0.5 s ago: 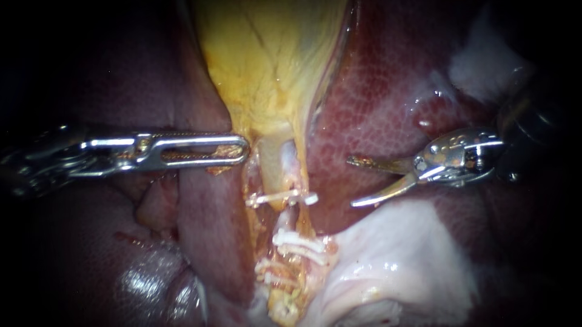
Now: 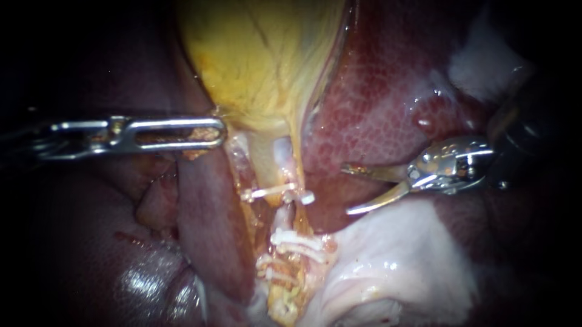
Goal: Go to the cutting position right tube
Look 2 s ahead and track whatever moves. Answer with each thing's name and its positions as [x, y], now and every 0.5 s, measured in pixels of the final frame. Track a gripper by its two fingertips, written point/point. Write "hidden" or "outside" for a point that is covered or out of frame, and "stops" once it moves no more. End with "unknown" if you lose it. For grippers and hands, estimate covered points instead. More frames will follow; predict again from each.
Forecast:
yellow gallbladder: [263, 62] [254, 56] stops
left gripper: [225, 130]/[224, 135] [193, 111]/[192, 116] stops
right gripper: [341, 168]/[346, 213] [302, 198]/[296, 234] [276, 201]/[266, 234] [259, 209]/[252, 244] [252, 208]/[244, 243]

